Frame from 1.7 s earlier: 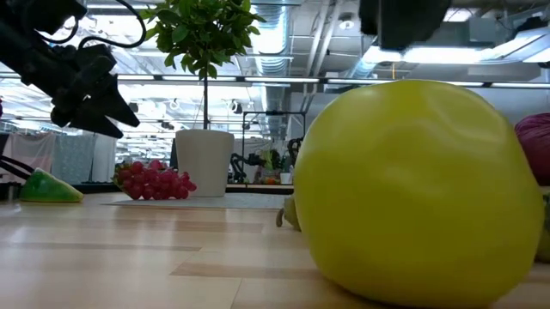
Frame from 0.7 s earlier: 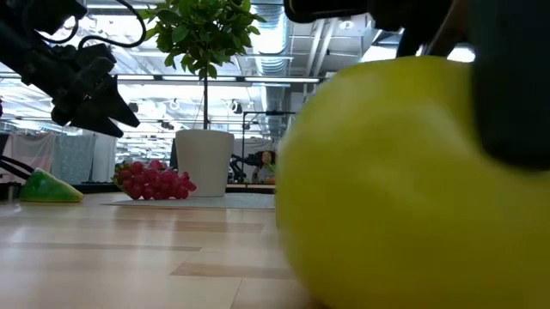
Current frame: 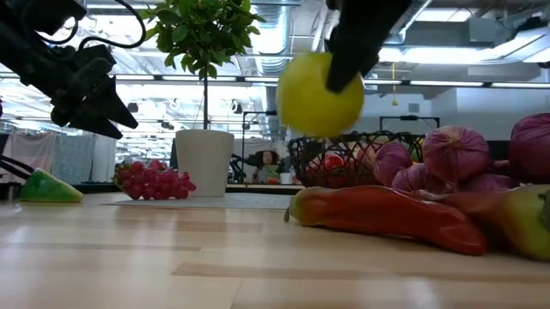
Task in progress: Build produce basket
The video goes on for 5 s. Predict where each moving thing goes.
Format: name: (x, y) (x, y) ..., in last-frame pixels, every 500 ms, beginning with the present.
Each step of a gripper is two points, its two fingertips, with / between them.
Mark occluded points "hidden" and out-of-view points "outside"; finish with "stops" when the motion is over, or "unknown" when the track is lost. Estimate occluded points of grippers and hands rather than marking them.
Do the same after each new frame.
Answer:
yellow apple: (320, 94) (330, 90) (328, 111) (321, 128) (314, 144) (309, 154) stops
robot's left gripper: (122, 136)/(136, 127) (121, 137)/(135, 128) (117, 141)/(130, 133) (115, 144)/(128, 134) (115, 143)/(129, 134) (115, 144)/(129, 134) (115, 144)/(127, 134) (115, 144)/(127, 134) (116, 145)/(128, 132) (119, 142)/(132, 130) (121, 141)/(133, 127)
robot's right gripper: (329, 93)/(327, 113) (324, 66)/(334, 74) (324, 112)/(336, 114) (317, 152)/(327, 151) (322, 144)/(332, 144) (318, 117)/(330, 119) (288, 46)/(298, 67) (227, 13)/(241, 48) (197, 54)/(220, 81) (326, 89)/(345, 108) (317, 202)/(345, 186)

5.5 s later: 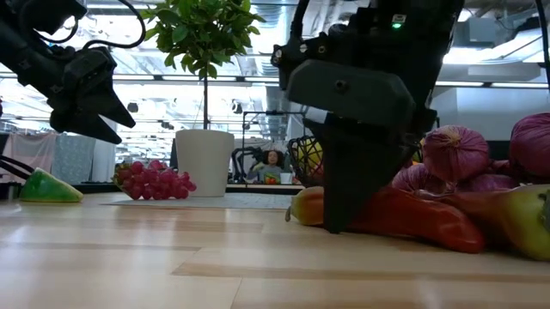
long red pepper: (387, 215) (357, 197) (260, 21) hidden hidden hidden (331, 136) (330, 152) (329, 161) stops
robot's left gripper: (120, 141)/(133, 127) (120, 142)/(134, 126) (120, 143)/(133, 125) (121, 141)/(134, 124) (122, 141)/(134, 125) (122, 139)/(135, 125) (122, 140)/(135, 126) (121, 141)/(133, 127) (128, 148)/(140, 141) (78, 153)/(98, 171) (53, 163)/(86, 183)
robot's right gripper: (329, 230)/(353, 212) (312, 210)/(321, 202) (234, 28)/(249, 34) outside outside (318, 63)/(326, 67) (313, 123)/(323, 127) (305, 111)/(320, 116) (296, 37)/(308, 49) (295, 29)/(306, 43) (298, 34)/(308, 47)

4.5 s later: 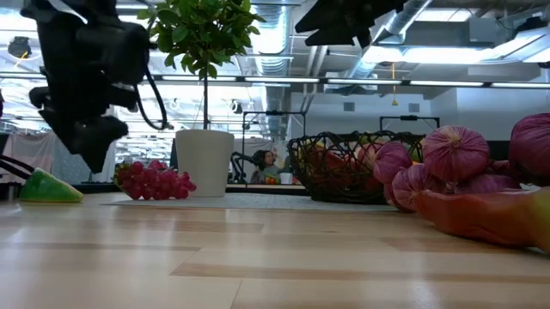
watermelon wedge: (49, 188) (48, 188) (49, 189) (50, 191) (48, 192) (48, 192) (124, 193) (189, 193) (198, 193) (198, 193) (232, 197)
robot's left gripper: (78, 153)/(98, 171) (53, 163)/(86, 183) (55, 177)/(91, 191) (77, 163)/(109, 143) (161, 128)/(181, 109) (0, 125)/(33, 122) (87, 184)/(125, 169) (216, 147)/(238, 110) (123, 110)/(141, 78) (112, 134)/(132, 106) (116, 132)/(134, 105)
robot's right gripper: (295, 29)/(306, 43) (298, 34)/(308, 47) (301, 36)/(310, 48) (300, 31)/(309, 45) (301, 2)/(308, 24) outside/(309, 22) outside/(310, 17) (267, 51)/(281, 72) (211, 108)/(233, 118) (164, 142)/(197, 141) (200, 201)/(233, 191)

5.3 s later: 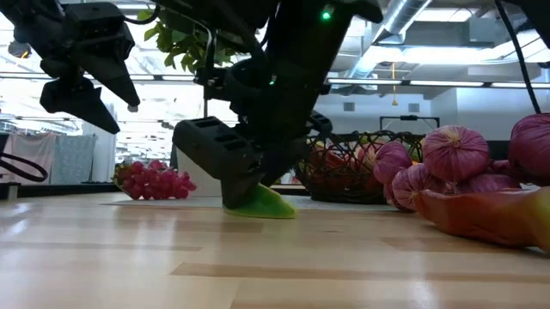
watermelon wedge: (258, 200) (260, 182) (272, 106) (315, 23) (358, 53) (357, 110) (351, 137) (348, 146) stops
bunch of red grapes: (153, 181) (153, 181) (153, 181) (153, 181) (153, 181) (153, 181) (153, 181) (153, 181) (153, 181) (158, 183) (164, 183)
robot's left gripper: (120, 130)/(139, 105) (123, 129)/(140, 105) (123, 128)/(141, 105) (122, 129)/(140, 106) (123, 128)/(141, 106) (124, 128)/(141, 106) (118, 131)/(139, 114) (130, 119)/(152, 111) (129, 160)/(151, 161) (136, 187)/(150, 173) (156, 175)/(169, 152)
robot's right gripper: (228, 206)/(260, 191) (239, 203)/(254, 197) (237, 93)/(250, 94) (301, 14)/(309, 15) (352, 45)/(360, 43) (336, 110)/(345, 107) (329, 133)/(344, 131) (320, 130)/(337, 129) (312, 125)/(329, 125) (317, 128)/(334, 132) (296, 90)/(314, 106)

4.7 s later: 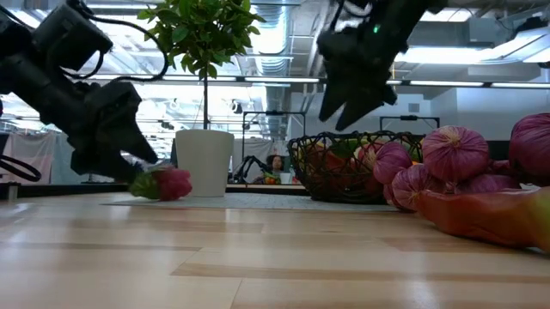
bunch of red grapes: (162, 184) (166, 183) (171, 183) (175, 183) (179, 182) (180, 182) (180, 182) (180, 182) (181, 182) (184, 182) (188, 183)
robot's left gripper: (145, 180)/(158, 161) (156, 184)/(172, 165) (150, 197)/(164, 189) (169, 181)/(171, 180) (182, 164)/(182, 164) (193, 145)/(193, 144) (184, 134)/(194, 138) (177, 164)/(185, 176) (180, 184)/(181, 185) (202, 168)/(202, 168) (234, 95)/(234, 95)
robot's right gripper: (318, 121)/(336, 130) (288, 79)/(307, 97) (286, 76)/(306, 95) (285, 77)/(305, 96) (286, 78)/(305, 95) (287, 79)/(305, 95) (287, 79)/(306, 96) (291, 81)/(309, 97) (292, 77)/(309, 94) (293, 73)/(310, 91) (302, 59)/(315, 80)

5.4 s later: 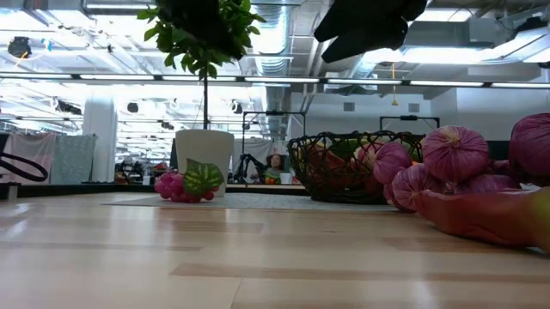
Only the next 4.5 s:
long red pepper: (499, 218) (499, 218) (499, 218) (499, 218) (499, 218) (499, 218) (499, 218) (503, 216) (508, 214) (465, 134)
string of red onions: (473, 167) (473, 167) (473, 167) (473, 167) (473, 167) (469, 169) (464, 170) (459, 172) (454, 173) (459, 174)
robot's left gripper: (241, 59)/(241, 59) (208, 126)/(214, 137) (197, 153)/(203, 169) (200, 172)/(200, 172) (200, 172)/(200, 172) (202, 172)/(202, 172) (209, 168)/(209, 168) (214, 165)/(214, 165) stops
robot's right gripper: (313, 40)/(322, 61) (316, 46)/(326, 67) (327, 73)/(338, 91) (402, 21)/(412, 89) (534, 43)/outside (491, 152)/(535, 194) (474, 172)/(518, 198) (485, 215)/(535, 236) (508, 238)/outside (482, 171)/(508, 189)

